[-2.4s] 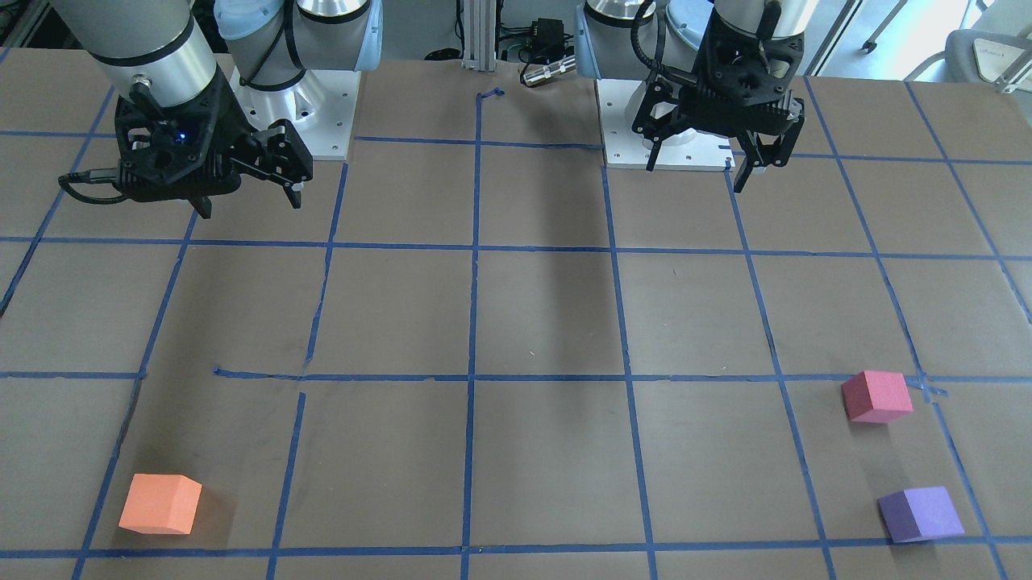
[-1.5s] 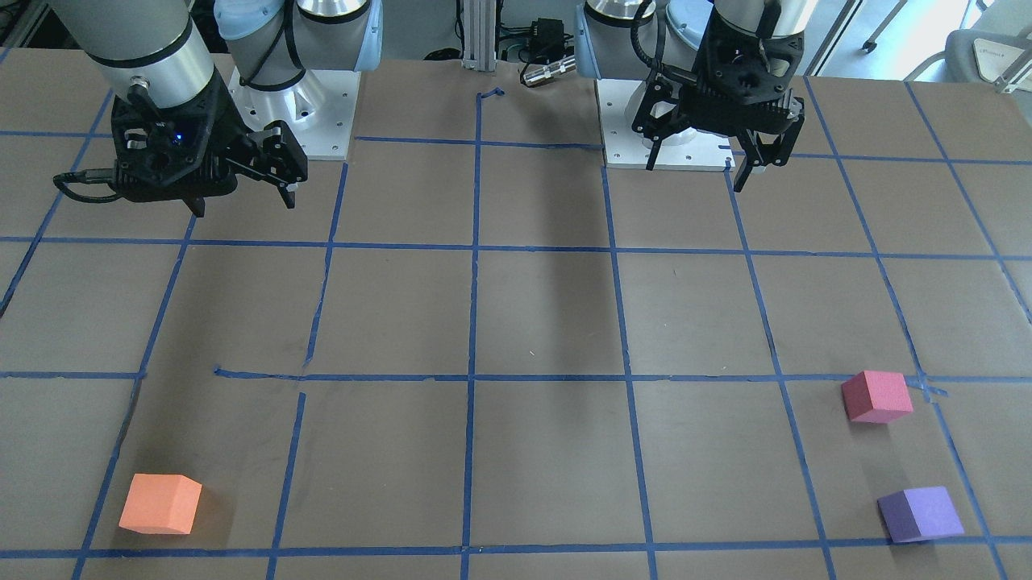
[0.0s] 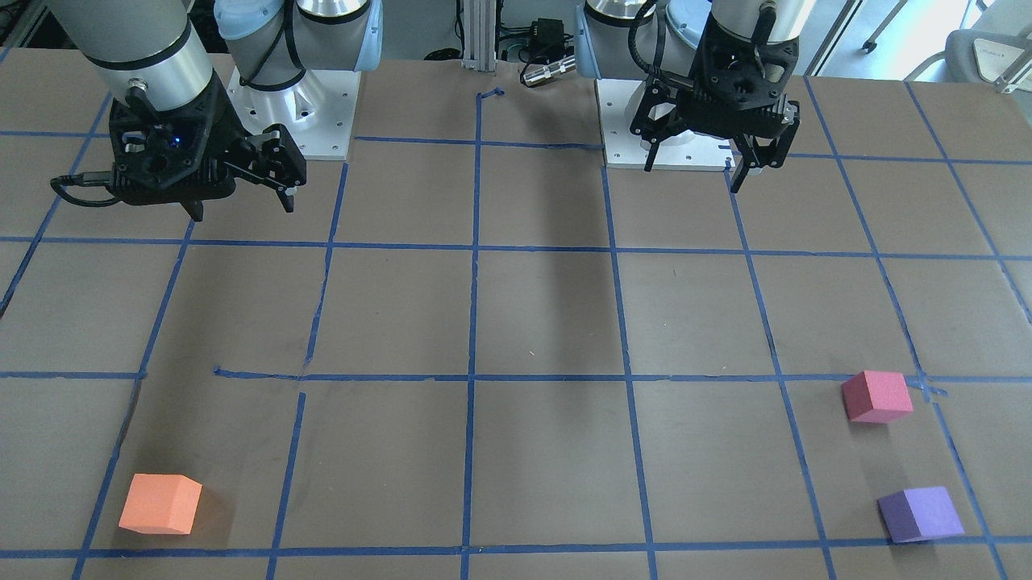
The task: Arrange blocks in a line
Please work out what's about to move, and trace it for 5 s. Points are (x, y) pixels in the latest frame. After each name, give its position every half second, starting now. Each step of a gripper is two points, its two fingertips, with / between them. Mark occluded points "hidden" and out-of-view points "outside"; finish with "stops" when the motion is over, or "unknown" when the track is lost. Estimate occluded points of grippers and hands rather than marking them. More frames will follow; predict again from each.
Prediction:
orange block: (161, 504) (161, 504) (161, 504) (161, 504) (161, 504) (161, 504) (161, 504) (161, 505) (160, 510) (169, 515) (249, 507)
robot's right gripper: (288, 206)/(204, 214) (275, 212)/(191, 220) (221, 255)/(137, 258) (186, 365)/(101, 372) (173, 442)/(90, 454) (177, 481)/(97, 492) (178, 497)/(100, 508) (184, 499)/(107, 509) (185, 500)/(118, 507) (177, 513)/(135, 515) (256, 505)/(214, 503)

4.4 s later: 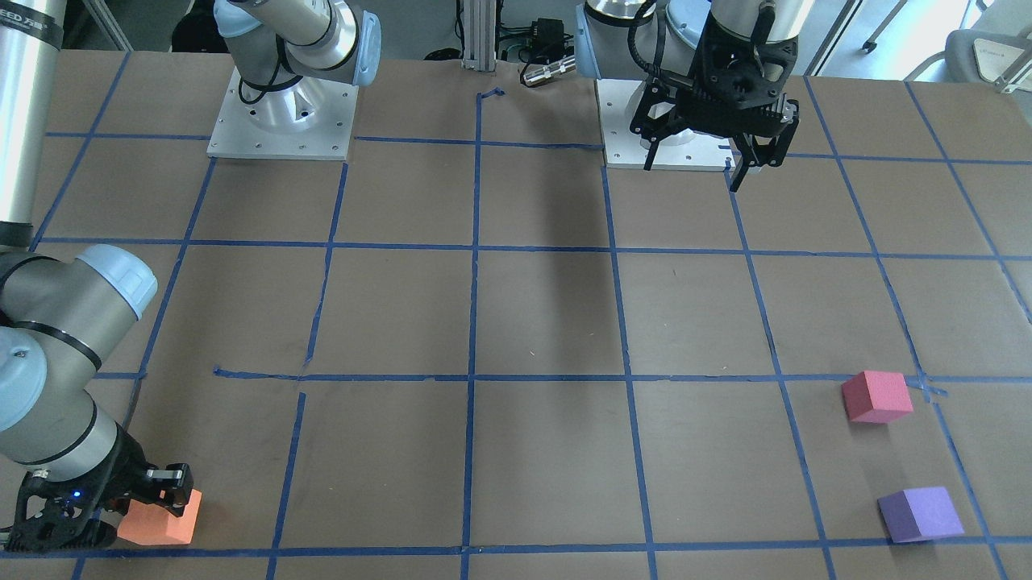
orange block: (160, 516) (238, 508) (365, 489) (438, 484) (489, 483) (492, 482) stops
robot's left gripper: (732, 187)/(654, 168) (732, 187)/(654, 168) (732, 187)/(653, 168) (732, 186)/(653, 167) (732, 186)/(654, 167) (732, 186)/(654, 167) (732, 186)/(654, 167) (737, 188)/(658, 170) (749, 215)/(666, 196) (679, 298)/(597, 278) (573, 381)/(498, 367)
robot's right gripper: (179, 511)/(136, 514) (236, 507)/(194, 507) (384, 480)/(344, 479) (474, 475)/(434, 479) (506, 476)/(469, 482) (513, 474)/(476, 479) (520, 471)/(470, 479) (522, 462)/(454, 469) (441, 407)/(358, 413) (289, 304)/(197, 313) (238, 276)/(146, 281)

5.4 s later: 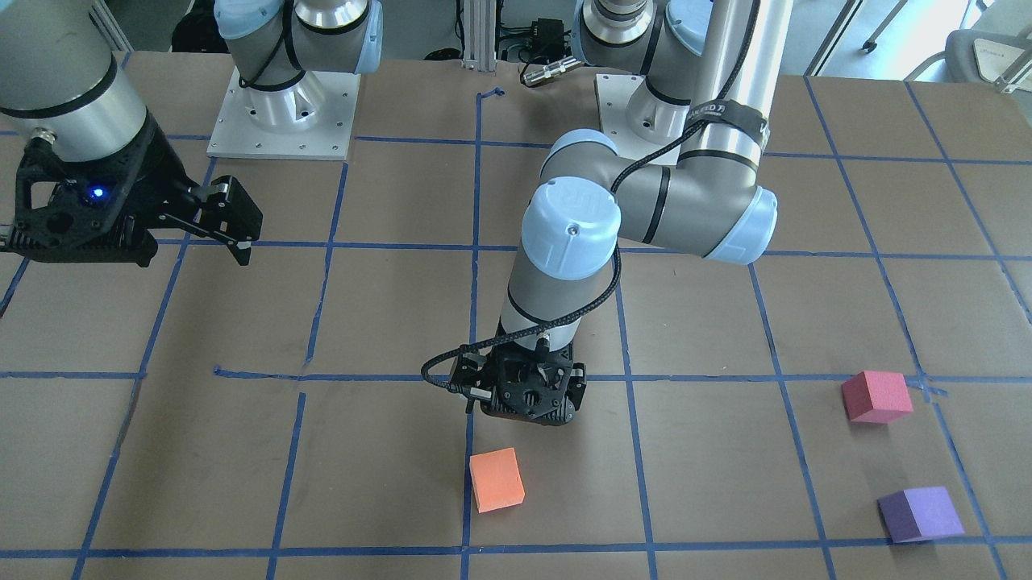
orange block: (497, 480) (497, 480) (529, 488) (565, 497) (636, 497) (760, 483) (883, 469) (924, 461) (913, 457) (903, 453) (897, 451)
purple block: (921, 514) (921, 514) (921, 514) (921, 514) (921, 514) (921, 514) (921, 514) (930, 516) (946, 520) (961, 524) (967, 525)
robot's left gripper: (543, 420)/(473, 410) (524, 459)/(458, 453) (521, 471)/(466, 468) (521, 487)/(482, 484) (675, 483)/(633, 482) (852, 466)/(813, 462) (939, 456)/(902, 447) (954, 454)/(919, 446) (949, 444)/(916, 437) (926, 448)/(896, 443) (906, 444)/(877, 438)
robot's right gripper: (244, 259)/(152, 261) (286, 214)/(198, 219) (293, 197)/(208, 202) stops

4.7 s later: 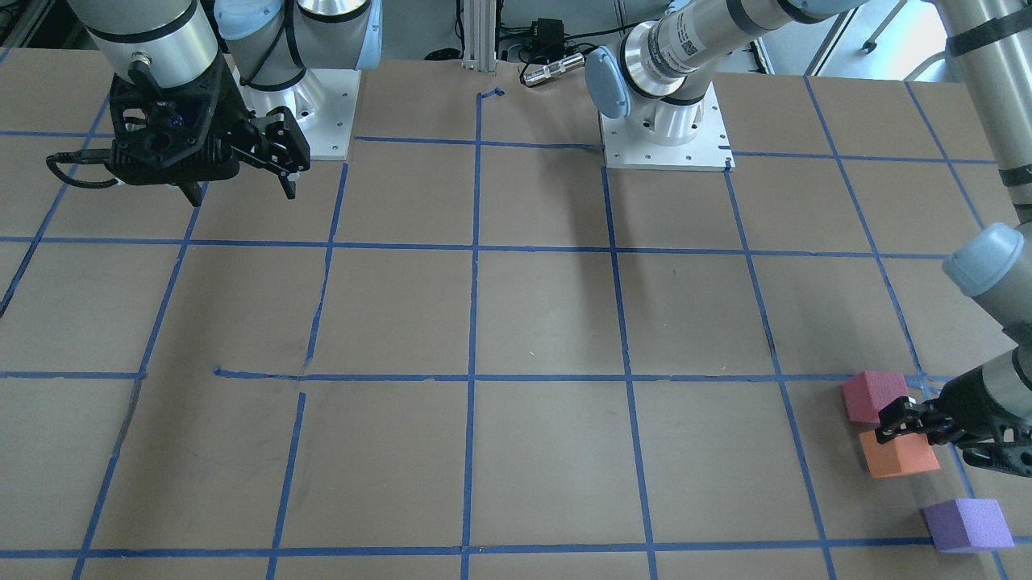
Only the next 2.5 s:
robot's left gripper: (913, 445)/(884, 440) (908, 445)/(877, 438) (925, 446)/(874, 431) (929, 421)/(866, 399) (862, 371)/(790, 351) (752, 330)/(675, 313)

